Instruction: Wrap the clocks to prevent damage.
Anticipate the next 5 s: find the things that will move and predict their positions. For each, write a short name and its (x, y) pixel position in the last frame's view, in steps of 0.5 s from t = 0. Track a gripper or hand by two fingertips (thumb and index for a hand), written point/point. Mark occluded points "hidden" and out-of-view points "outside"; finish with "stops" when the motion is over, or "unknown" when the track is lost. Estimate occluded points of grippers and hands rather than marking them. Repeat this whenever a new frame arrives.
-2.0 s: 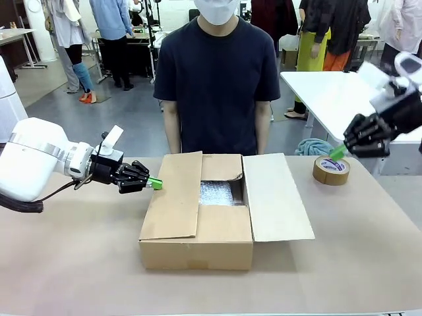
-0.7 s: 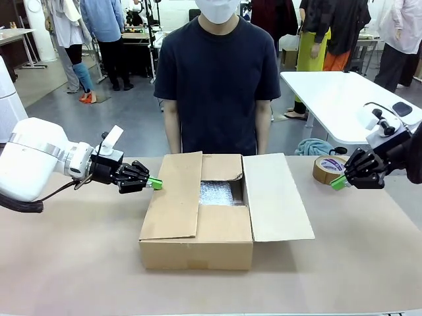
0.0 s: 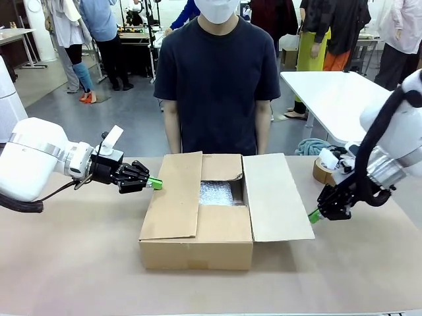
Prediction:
brown cardboard box: (216, 209) (216, 209) (213, 208) (209, 207) (204, 206) (198, 210) stops
roll of brown packing tape: (331, 171) (331, 171) hidden hidden hidden (331, 171) (331, 171) (331, 171) (315, 163) (244, 129) (214, 121)
hand on the left: outside outside outside outside outside outside outside outside outside (211, 115)/(210, 121) (203, 113)/(202, 118)
hand on the right: outside outside outside outside outside outside outside (313, 148)/(327, 144) (308, 151)/(320, 152) (244, 112)/(246, 119) (218, 105)/(215, 111)
robot's right gripper: (310, 221)/(310, 221) (295, 211)/(295, 211) (286, 191)/(286, 191) (271, 184)/(271, 184) (258, 185)/(258, 185) (242, 187)/(242, 187) (239, 194)/(239, 194) stops

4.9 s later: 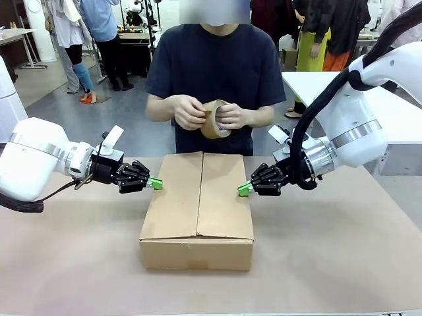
roll of brown packing tape: (216, 119) (204, 126) (201, 141) (196, 139) (199, 144) (201, 147) (200, 149) (199, 150) (201, 149) (203, 145) (202, 142)
hand on the left: (205, 109)/(204, 115) (193, 126)/(192, 131) (193, 147)/(190, 152) (193, 185)/(191, 193) (196, 221)/(193, 228) (202, 233)/(196, 243) (209, 231)/(200, 247) (217, 229)/(203, 252) stops
hand on the right: (221, 104)/(217, 109) (206, 108)/(209, 116) (200, 122)/(209, 132) (196, 119)/(204, 132) (199, 127)/(193, 134) (202, 133)/(188, 138) (203, 134)/(188, 142) (204, 136)/(188, 146) (203, 134)/(189, 144) (202, 130)/(192, 137) (200, 128)/(191, 132)

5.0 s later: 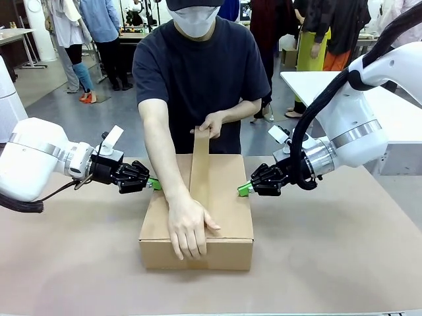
brown cardboard box: (197, 212) (197, 212) (197, 212) (197, 212) (197, 212) (197, 212) (197, 212) (197, 212) (197, 212) (197, 212) (197, 201)
roll of brown packing tape: (202, 142) (203, 148) (207, 150) (240, 145) (333, 161) (334, 166) stops
hand on the left: (220, 228)/(205, 254) (219, 184)/(210, 206) (212, 152)/(214, 164) (213, 158)/(216, 163) (215, 158)/(218, 163) outside outside outside (171, 157)/(165, 170) (165, 155)/(159, 173) (168, 145)/(160, 162)
hand on the right: (200, 128)/(191, 132) (201, 137)/(192, 139) (202, 139)/(208, 144) (237, 136)/(235, 136) (324, 149)/(337, 151) outside outside outside (245, 156)/(252, 169) (240, 153)/(249, 175) (235, 144)/(246, 163)
robot's left gripper: (162, 186)/(162, 186) (162, 186)/(162, 186) (162, 186)/(162, 186) (162, 186)/(162, 186) (162, 186)/(162, 186) (162, 186)/(162, 186) (156, 181)/(156, 181) (110, 144)/(110, 144) (89, 131)/(89, 131) (94, 135)/(94, 135) (93, 135)/(93, 135)
robot's right gripper: (239, 192)/(239, 192) (239, 192)/(239, 192) (239, 192)/(239, 192) (239, 192)/(239, 192) (239, 192)/(239, 192) (239, 192)/(239, 192) (243, 190)/(243, 190) (294, 155)/(294, 155) (324, 123)/(324, 123) (321, 125)/(321, 125) (321, 125)/(321, 125)

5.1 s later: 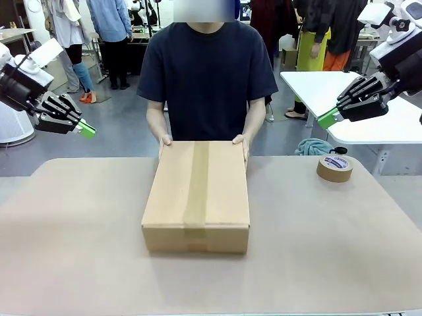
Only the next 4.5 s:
brown cardboard box: (197, 198) (228, 157) (303, 117) (326, 95) (340, 95) (355, 101) (361, 104) stops
hand on the left: (169, 143)/(160, 159) (187, 117)/(180, 140) (250, 100)/(260, 110) (290, 90)/(306, 97) (320, 92)/(336, 97) (346, 95)/(359, 103) (349, 102)/(362, 112) (347, 102)/(360, 114) stops
hand on the right: (234, 142)/(246, 160) (245, 117)/(257, 132) (270, 93)/(280, 89) (279, 82)/(288, 78) (296, 83)/(304, 79) (316, 85)/(324, 82) (321, 92)/(328, 88) (319, 95)/(327, 89) stops
robot's left gripper: (93, 136)/(94, 134) (87, 136)/(92, 128) (79, 140)/(91, 123) (75, 141)/(90, 120) (74, 140)/(90, 120) (48, 124)/(63, 107) (28, 130)/(43, 115) stops
robot's right gripper: (321, 123)/(321, 126) (329, 125)/(331, 135) (330, 124)/(337, 142) (331, 123)/(338, 143) (333, 125)/(341, 145) (360, 116)/(353, 130) (370, 108)/(362, 121) stops

